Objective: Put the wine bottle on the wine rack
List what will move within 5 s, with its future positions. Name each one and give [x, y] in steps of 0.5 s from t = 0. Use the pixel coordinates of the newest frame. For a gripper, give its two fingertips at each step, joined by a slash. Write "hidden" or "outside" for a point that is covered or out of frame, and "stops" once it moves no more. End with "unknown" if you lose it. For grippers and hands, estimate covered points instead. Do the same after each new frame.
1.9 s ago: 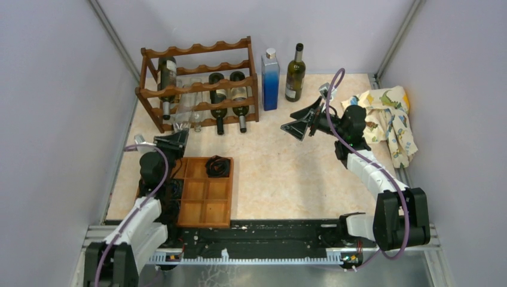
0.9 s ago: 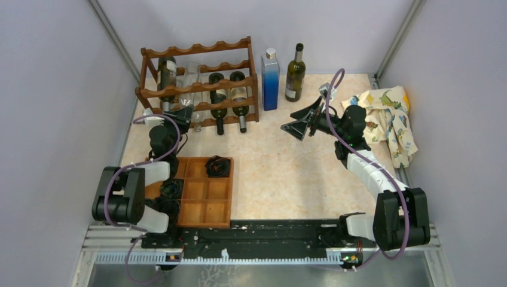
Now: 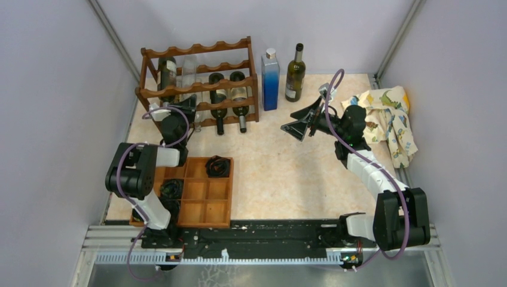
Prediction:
robot's left gripper: [193, 99]/[194, 95] [194, 95]/[195, 91] [195, 95]/[197, 90] [196, 97]/[198, 93] [196, 98]/[200, 94] [193, 100]/[199, 93] [190, 103]/[199, 92] [188, 109]/[196, 97] [187, 116]/[197, 105] [183, 132]/[194, 128] [189, 134]/[198, 130]
robot's right gripper: [282, 126]/[290, 114] [282, 126]/[290, 114] [282, 126]/[290, 114] [282, 126]/[290, 115] [282, 127]/[290, 115] [282, 127]/[290, 115] [282, 128]/[290, 117] [282, 130]/[290, 118] [283, 130]/[292, 112] [287, 96]/[303, 80] [291, 63]/[308, 55]

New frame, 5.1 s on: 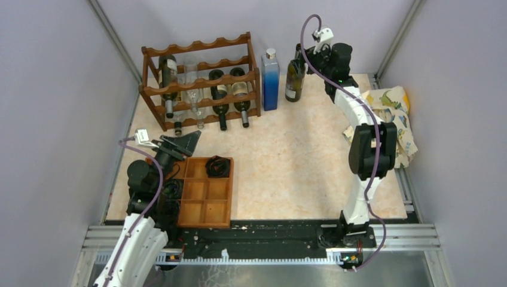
olive green wine bottle: [295, 77] [295, 77] [299, 81] [297, 109] [284, 126] [274, 138] [272, 146] [266, 148] [256, 152] [254, 153] [261, 150]
robot's left gripper: [190, 135]/[199, 131] [198, 136]/[205, 132] [221, 140]/[223, 136] [251, 143]/[250, 129] [257, 151]/[255, 131] [265, 153]/[261, 132] [271, 155]/[268, 133] [275, 155]/[274, 138] [259, 155]/[262, 143] [252, 157]/[261, 160] [262, 150]/[269, 157]
robot's right gripper: [291, 61]/[307, 54] [290, 58]/[301, 52] [297, 60]/[301, 57] [301, 100]/[304, 94] [287, 130]/[288, 123] [274, 155]/[273, 149] [270, 163]/[269, 157] [272, 174]/[266, 158] [284, 179]/[283, 152] [287, 143]/[294, 125] [271, 140]/[275, 129]

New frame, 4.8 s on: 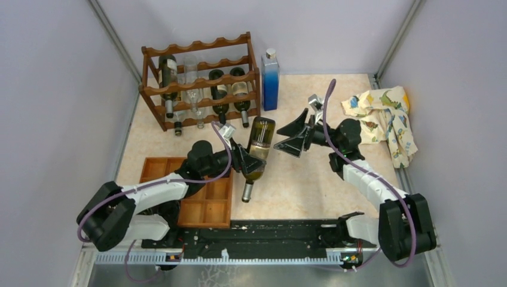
olive green wine bottle: [258, 154] [265, 146] [273, 143] [276, 131] [278, 124] [277, 121] [278, 121] [264, 125] [236, 132] [218, 134] [209, 124]
robot's left gripper: [257, 154]/[265, 161] [269, 145]/[274, 154] [275, 144]/[279, 153] [264, 142]/[270, 155] [259, 149]/[265, 159] [270, 149]/[271, 155] [271, 151]/[272, 154] [264, 156]/[265, 159] [235, 160]/[238, 162] [218, 163]/[223, 163] [209, 148]/[214, 146]
robot's right gripper: [274, 144]/[277, 131] [267, 139]/[271, 131] [263, 136]/[268, 128] [266, 128]/[269, 122] [272, 111]/[274, 108] [271, 108]/[274, 107] [272, 107]/[274, 107] [270, 111]/[274, 107] [280, 113]/[286, 105] [280, 118]/[287, 109] [280, 120]/[288, 111]

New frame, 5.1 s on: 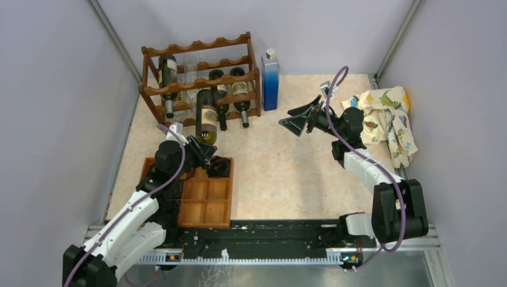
olive green wine bottle: [207, 121] [211, 119] [212, 113] [213, 101] [216, 89] [217, 80] stops
robot's left gripper: [211, 149]/[215, 147] [215, 146]/[219, 143] [214, 139]/[219, 137] [216, 128]/[221, 126] [218, 116]/[223, 114] [218, 106]/[224, 104] [219, 100]/[224, 98] stops

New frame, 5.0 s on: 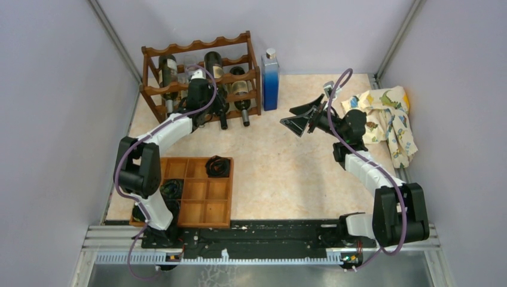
robot's left gripper: [217, 102]/[222, 99] [216, 102]/[222, 99] [214, 98]/[220, 96] [216, 99]/[222, 96] [216, 99]/[222, 96] [216, 97]/[222, 94] [217, 97]/[222, 94] [216, 97]/[223, 94] [213, 90]/[220, 87] [211, 89]/[218, 85] [215, 99]/[225, 97]

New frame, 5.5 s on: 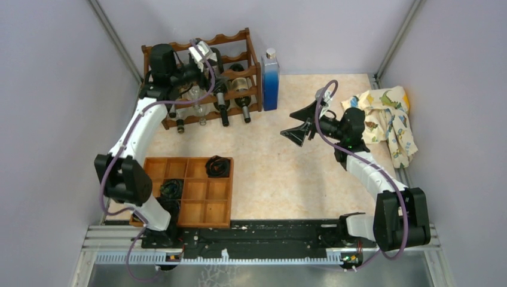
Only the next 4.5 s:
olive green wine bottle: [215, 75] [216, 75] [217, 76] [217, 80] [218, 84] stops
wooden wine rack: [202, 78] [202, 79] [202, 80] [202, 82] [202, 87] stops
robot's left gripper: [217, 64]/[227, 78] [225, 73]/[228, 79] [228, 75]/[228, 75] [228, 80]/[228, 80] [226, 88]/[227, 89] [209, 63]/[224, 79] [200, 117]/[212, 120] [217, 145]/[217, 145] [223, 127]/[223, 127] [222, 124]/[223, 124]
robot's right gripper: [281, 131]/[290, 115] [281, 132]/[289, 117] [281, 132]/[290, 116] [282, 132]/[291, 116] [282, 126]/[292, 108] [283, 101]/[296, 82] [280, 81]/[293, 64] [279, 81]/[292, 66] stops

